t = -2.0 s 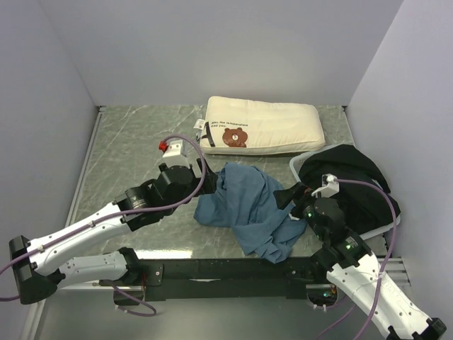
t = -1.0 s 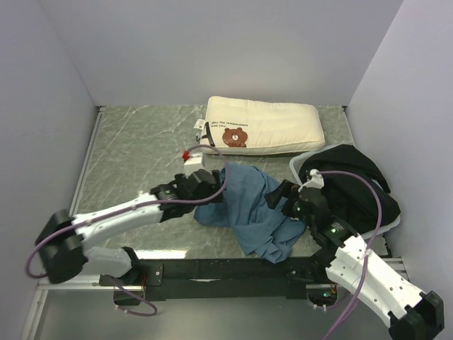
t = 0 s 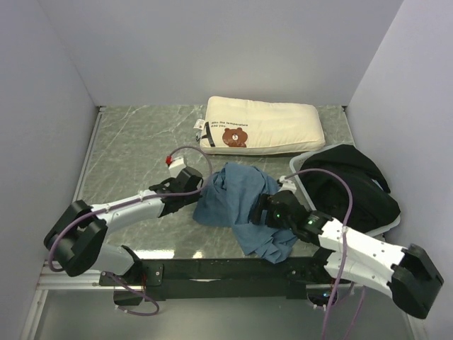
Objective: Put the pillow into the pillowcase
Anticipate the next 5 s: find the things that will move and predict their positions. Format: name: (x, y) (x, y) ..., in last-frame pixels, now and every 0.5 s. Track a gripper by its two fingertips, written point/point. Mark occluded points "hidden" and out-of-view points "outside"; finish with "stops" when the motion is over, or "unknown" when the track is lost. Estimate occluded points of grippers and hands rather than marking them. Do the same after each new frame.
blue pillowcase: (250, 210) (250, 211) (250, 211) (250, 211) (239, 204) (188, 163) (157, 149) (153, 175) (155, 186) stops
robot's left gripper: (196, 193)/(196, 193) (179, 185)/(182, 184) (190, 203)/(209, 198) (208, 198)/(208, 198) (193, 184)/(193, 184) (87, 129)/(87, 129) (20, 95)/(20, 95) (77, 120)/(84, 113) (136, 129)/(156, 118) (211, 196)/(232, 198) (227, 194)/(236, 195)
robot's right gripper: (251, 215)/(270, 217) (255, 206)/(255, 206) (259, 199)/(263, 199) (256, 213)/(271, 213) (261, 210)/(261, 210) (268, 140)/(268, 140) (275, 119)/(275, 119) (222, 126)/(232, 127) (244, 146)/(261, 148) (260, 190)/(269, 192) (263, 190)/(273, 193)

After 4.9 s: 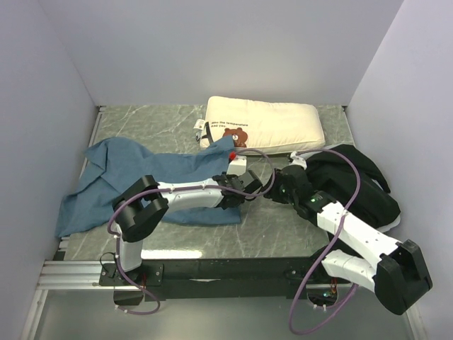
cream pillow with bear print: (262, 127) (262, 127) (262, 127) (262, 127) (262, 127) (262, 127) (262, 127) (262, 128) (255, 124) (256, 130) (276, 131)
robot's left gripper: (228, 193)/(236, 194) (230, 197)/(237, 198) (221, 190)/(221, 190) (193, 180)/(193, 180) (167, 177)/(167, 177) (158, 172)/(158, 172) (166, 177)/(166, 177) (169, 178)/(169, 178) (179, 179)/(179, 179) (173, 189)/(174, 188) (173, 190)/(173, 190)
robot's right gripper: (263, 189)/(273, 192) (261, 191)/(271, 193) (248, 200)/(261, 202) (224, 211)/(227, 211) (207, 222)/(207, 222) (210, 176)/(233, 171) (215, 117)/(236, 117) (222, 127)/(222, 127) (239, 100)/(239, 100) (260, 126)/(260, 126) (295, 94)/(295, 94)

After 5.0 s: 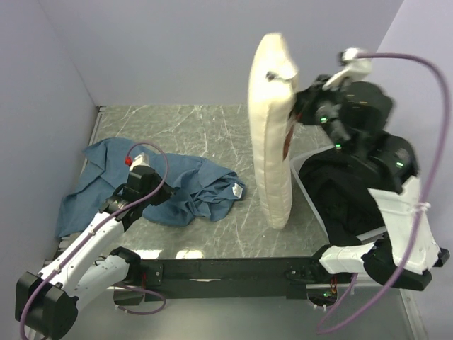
cream pillow with bear print: (273, 132) (362, 114) (324, 175) (303, 198) (299, 201) (300, 202) (301, 203) (290, 206) (279, 204) (272, 200) (268, 197)
blue pillowcase: (147, 186) (147, 186) (147, 186) (146, 186) (146, 186) (146, 186) (146, 186) (144, 184) (141, 182) stops
robot's left gripper: (173, 190)/(173, 190) (173, 190)/(174, 189) (173, 189)/(174, 189) (171, 192)/(173, 191) (157, 180)/(175, 173) (192, 189)/(207, 188) (198, 184)/(209, 183) (205, 169)/(206, 169) (210, 157)/(210, 157) (210, 159)/(211, 159) (193, 157)/(214, 156)
robot's right gripper: (295, 94)/(295, 94) (383, 70)/(383, 70) (278, 130)/(278, 130) (249, 181)/(249, 181) (248, 192)/(248, 192) (249, 192)/(249, 192) (250, 194)/(250, 194) (240, 209)/(240, 209) (223, 205)/(223, 205) (219, 194)/(219, 194) (216, 185)/(216, 185)

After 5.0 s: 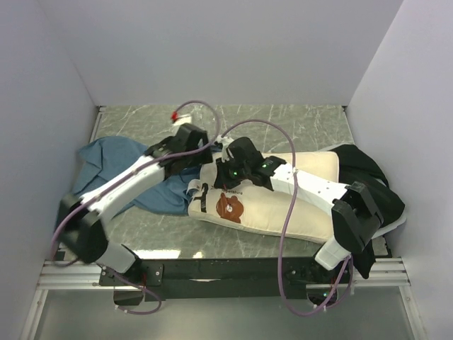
robot's left gripper: (185, 160)/(208, 156) (160, 201)/(177, 187) (176, 191)/(188, 178) (180, 182)/(185, 177) (172, 187)/(177, 182) (183, 188)/(183, 188) (183, 195)/(183, 195) (187, 205)/(200, 202) (173, 167)/(191, 163) (183, 183)/(184, 183) (210, 162)/(210, 162)
robot's right gripper: (216, 185)/(216, 185) (216, 179)/(216, 179) (217, 174)/(217, 174) (217, 174)/(217, 174) (217, 173)/(217, 173) (218, 166)/(218, 166) (211, 176)/(211, 176) (211, 183)/(211, 183) (214, 174)/(223, 173) (202, 190)/(221, 185) (208, 182)/(208, 182)

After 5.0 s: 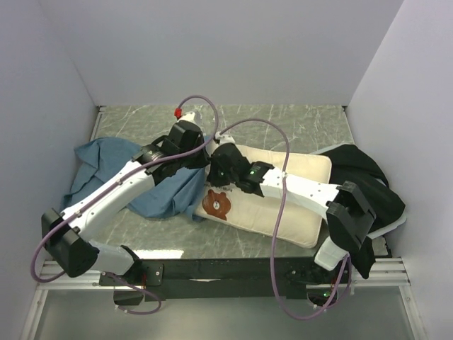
cream pillow with bear print: (260, 193) (257, 194) (257, 194) (257, 194) (256, 194) (255, 195) (239, 194) (227, 188) (237, 168) (231, 198) (233, 217)
blue pillowcase: (139, 179) (139, 178) (140, 178) (140, 178) (139, 176) (139, 176) (135, 178) (144, 170) (183, 143) (195, 145) (177, 163)
robot's left gripper: (211, 160)/(211, 160) (212, 170)/(212, 170) (204, 179)/(224, 177) (173, 200)/(188, 195) (180, 218)/(195, 212) (186, 211)/(186, 211) (203, 176)/(203, 176) (217, 164)/(217, 164) (243, 128)/(243, 128) (187, 183)/(192, 182) (174, 158)/(195, 152)
robot's right gripper: (208, 179)/(208, 179) (213, 173)/(230, 172) (215, 211)/(235, 202) (215, 204)/(215, 203) (211, 206)/(224, 197) (218, 211)/(224, 206) (205, 187)/(205, 187) (207, 163)/(207, 163) (226, 127)/(226, 127) (196, 187)/(196, 187) (198, 192)/(217, 190)

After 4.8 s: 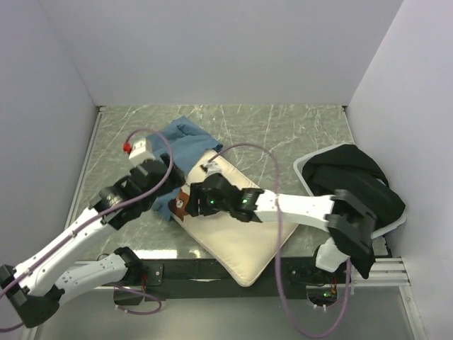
cream pillow with bear print: (233, 217) (232, 217) (231, 217) (230, 217) (228, 211) (235, 202) (239, 186) (253, 159) (227, 172) (208, 188) (209, 188)
blue pillowcase: (178, 162) (176, 164) (173, 165) (173, 165) (171, 163) (180, 161) (191, 153) (209, 136) (202, 134) (191, 133) (190, 132)
robot's left gripper: (165, 181)/(183, 173) (197, 143)/(218, 145) (202, 145)/(219, 152) (212, 150)/(213, 150) (213, 144)/(213, 144) (235, 156)/(235, 156) (237, 119)/(237, 119) (262, 109)/(262, 109) (178, 181)/(180, 180) (158, 178)/(172, 167) (179, 135)/(201, 133)
robot's right gripper: (186, 208)/(199, 206) (246, 199)/(265, 205) (264, 217)/(281, 229) (262, 232)/(280, 244) (263, 222)/(263, 222) (259, 203)/(259, 203) (252, 186)/(252, 186) (269, 142)/(269, 142) (201, 208)/(201, 208) (212, 243)/(230, 231) (223, 220)/(241, 215)

